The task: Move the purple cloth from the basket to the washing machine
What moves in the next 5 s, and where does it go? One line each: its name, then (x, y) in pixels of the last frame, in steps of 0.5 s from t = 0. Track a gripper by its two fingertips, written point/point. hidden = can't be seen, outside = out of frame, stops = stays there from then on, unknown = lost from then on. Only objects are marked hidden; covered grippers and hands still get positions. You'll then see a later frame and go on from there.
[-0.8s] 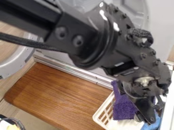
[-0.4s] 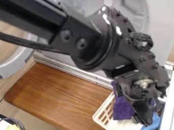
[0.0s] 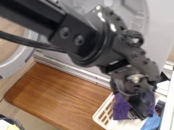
purple cloth: (134, 99) (134, 99) (134, 99) (137, 101) (140, 102) (134, 95) (111, 73) (104, 54) (108, 43) (110, 40) (107, 45)
white plastic basket: (126, 109) (126, 109) (126, 109) (128, 109) (131, 110) (129, 110) stops
black robot gripper: (131, 116)/(142, 119) (126, 103)/(136, 105) (125, 91)/(133, 92) (130, 91)/(141, 94) (134, 92)/(145, 96) (132, 91)/(140, 96) (108, 71)/(115, 74) (98, 48)/(105, 51) (103, 33)/(109, 34) (104, 32)/(110, 33) (101, 35)/(108, 35)

